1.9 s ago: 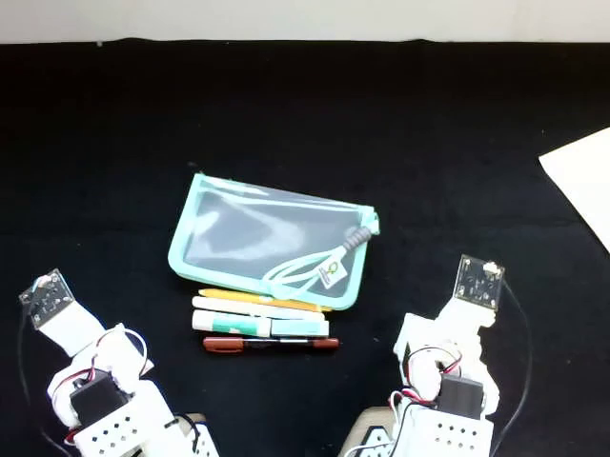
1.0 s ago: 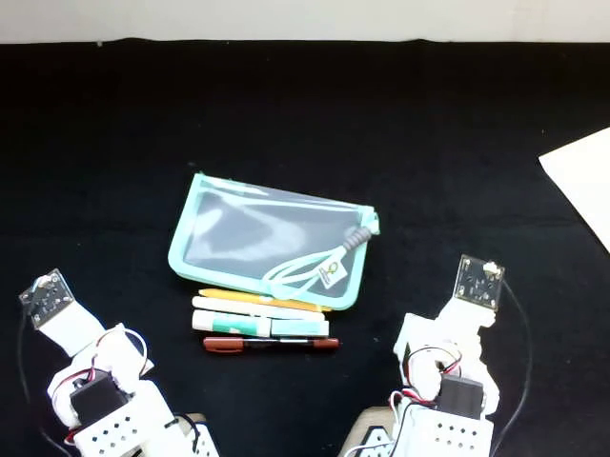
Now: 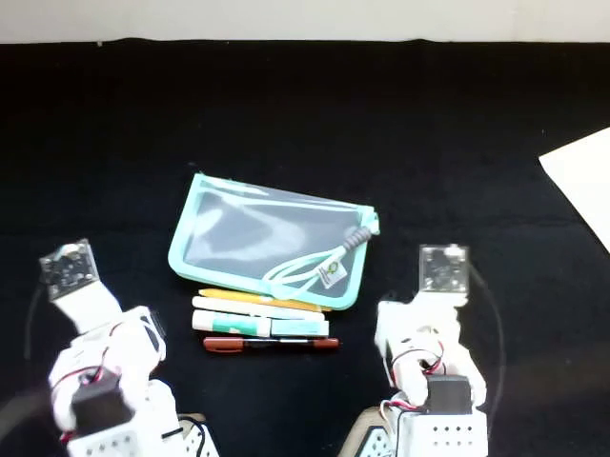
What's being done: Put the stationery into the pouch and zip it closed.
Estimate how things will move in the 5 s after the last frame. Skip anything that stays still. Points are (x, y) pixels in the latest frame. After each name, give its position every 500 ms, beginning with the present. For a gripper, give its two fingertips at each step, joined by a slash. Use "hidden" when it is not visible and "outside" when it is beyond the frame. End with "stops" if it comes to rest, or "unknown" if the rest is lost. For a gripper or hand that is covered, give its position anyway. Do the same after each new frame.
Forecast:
mint-trimmed clear zipper pouch: (273, 242) (273, 242) (273, 242) (272, 242) (272, 243) (271, 244) (260, 251) (247, 260) (234, 269) (257, 238) (262, 219)
yellow pen: (264, 300) (264, 300) (264, 300) (264, 300) (263, 300) (262, 301) (263, 294) (263, 286) (264, 278) (266, 275) (270, 272)
left gripper: (136, 358)/(128, 362) (127, 348)/(118, 352) (117, 338)/(108, 341) (110, 329)/(100, 333) (111, 330)/(101, 334) (111, 330)/(102, 334) (119, 328)/(109, 331) (129, 324)/(117, 327) (138, 321)/(126, 323) (137, 301)/(114, 304) (138, 267)/(100, 278)
right gripper: (410, 345)/(418, 346) (366, 326)/(375, 313) (321, 308)/(332, 281) (286, 292)/(297, 256) (288, 288)/(296, 262) (290, 283)/(295, 268) (309, 239)/(317, 229) (332, 185)/(346, 178) (356, 130)/(375, 127) (357, 49)/(376, 46) (248, 27)/(268, 20)

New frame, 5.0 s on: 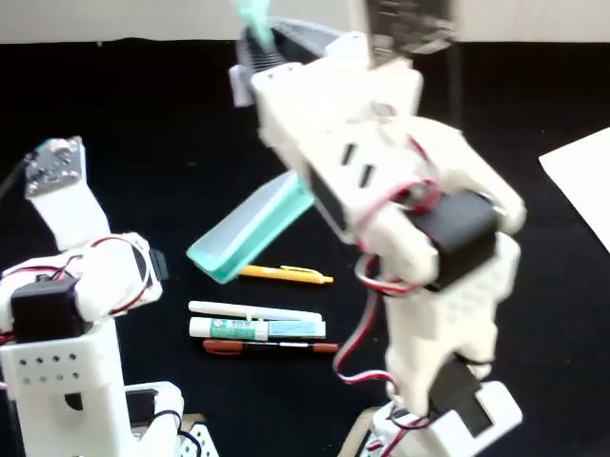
mint-trimmed clear zipper pouch: (262, 219) (244, 204) (198, 173) (167, 177) (147, 180) (145, 186) (145, 189) (137, 207) (153, 246) (148, 276) (120, 272)
left gripper: (138, 267)/(100, 278) (183, 250)/(144, 253) (221, 238)/(189, 228) (198, 245)/(166, 236) (168, 252)/(135, 245) (90, 264)/(50, 273) (59, 236)/(18, 250) outside outside (30, 213)/(3, 231) (43, 247)/(6, 267)
right gripper: (248, 27)/(268, 20) (166, 44)/(184, 34) (94, 65)/(110, 52) (41, 119)/(55, 105) (15, 156)/(28, 140) (12, 172)/(25, 156) (19, 183)/(32, 167) (4, 186)/(14, 167) (21, 135)/(35, 118) (39, 97)/(55, 82) (37, 85)/(52, 72)

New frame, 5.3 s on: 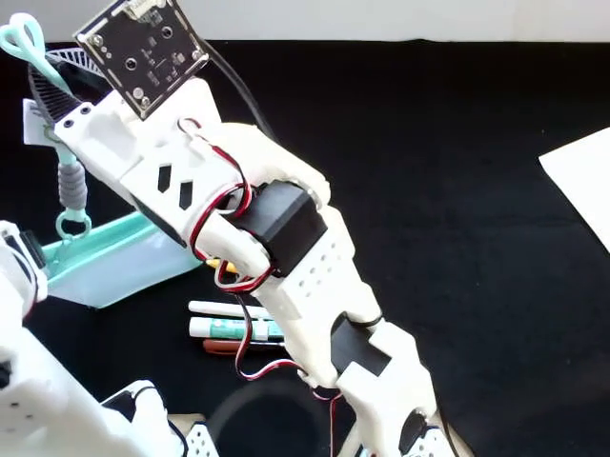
left gripper: (40, 257)/(4, 276) (46, 265)/(11, 281) (54, 258)/(26, 264) (59, 256)/(43, 257) (56, 266)/(48, 267) stops
right gripper: (30, 65)/(47, 52) (30, 65)/(47, 52) (30, 65)/(47, 52) (35, 69)/(52, 56) (81, 79)/(97, 67) (221, 92)/(234, 82) (273, 106)/(284, 99) (258, 105)/(281, 94) (230, 94)/(278, 81) (287, 234)/(315, 206) (295, 327)/(308, 291)

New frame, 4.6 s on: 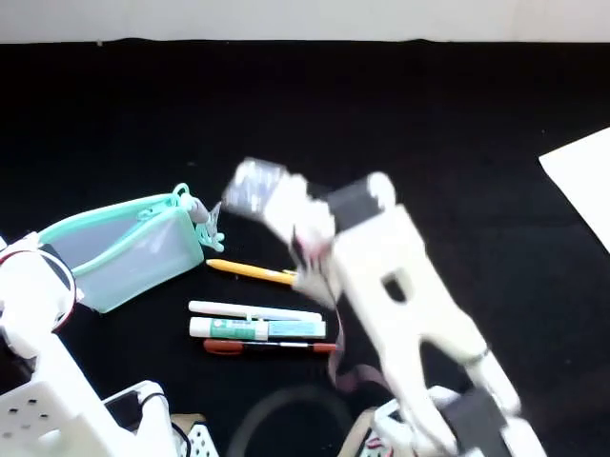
green and white glue stick: (229, 328) (229, 328) (227, 325) (222, 319) (217, 314) (219, 316) stops
light blue eraser: (297, 328) hidden hidden hidden (299, 242) (253, 183) (141, 156) (74, 184) (72, 204) (87, 217) (92, 219)
brown-capped black marker: (271, 347) (271, 347) (269, 342) (274, 330) (273, 301) (287, 301) hidden (289, 299) (292, 300) stops
right gripper: (303, 269)/(324, 238) (294, 342)/(304, 305) (291, 348)/(298, 321) (299, 331)/(306, 308) (292, 279)/(311, 261) (232, 189)/(265, 168) (116, 162)/(150, 135) (52, 193)/(83, 166) (53, 217)/(84, 191) (68, 232)/(103, 205) (69, 230)/(113, 201)

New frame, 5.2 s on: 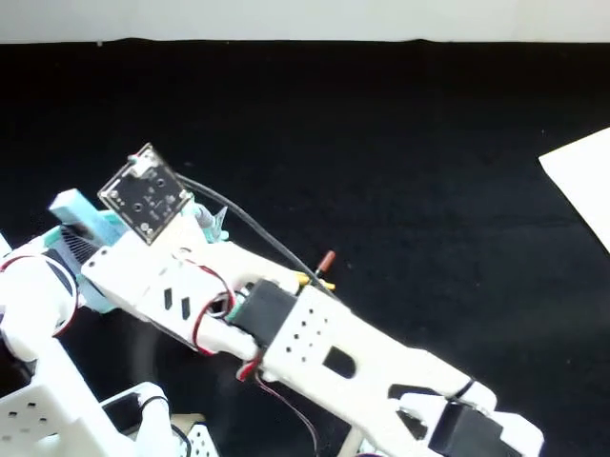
light blue eraser: (88, 218) (111, 231) (145, 276) stops
brown-capped black marker: (298, 304) (291, 299) (293, 301) (291, 300) (288, 301) (293, 305) (291, 307) (280, 300) (287, 298) (293, 297) (296, 296)
right gripper: (62, 227)/(110, 196) (51, 220)/(107, 190) (118, 152)/(133, 149) (315, 212)/(336, 198) (300, 285)/(320, 290) (294, 289)/(321, 296) (290, 301)/(308, 305) (276, 283)/(292, 282) (280, 296)/(299, 295) (283, 309)/(307, 307) (287, 312)/(309, 310)

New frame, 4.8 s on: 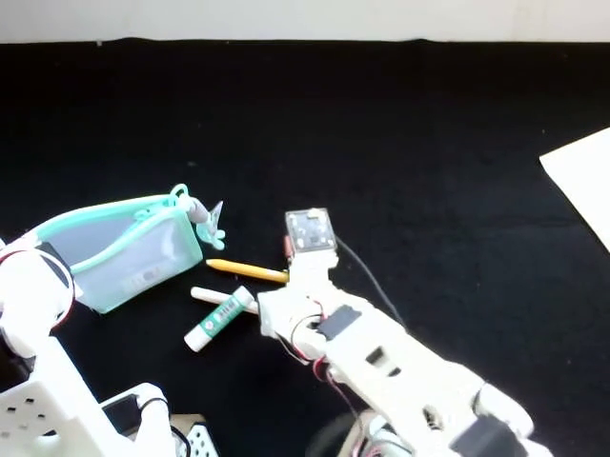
brown-capped black marker: (297, 296) (294, 295) (275, 274) (262, 264) (263, 268) (264, 268) (259, 269) (257, 266) (243, 178) (187, 101) (95, 96)
right gripper: (285, 317)/(312, 315) (290, 304)/(304, 302) (259, 211)/(269, 208) (250, 185)/(264, 183) (262, 248)/(286, 248) (253, 265)/(277, 265) (252, 267)/(265, 266) (252, 260)/(262, 260) (228, 161)/(246, 158) (164, 73)/(186, 67) (70, 75)/(91, 65)

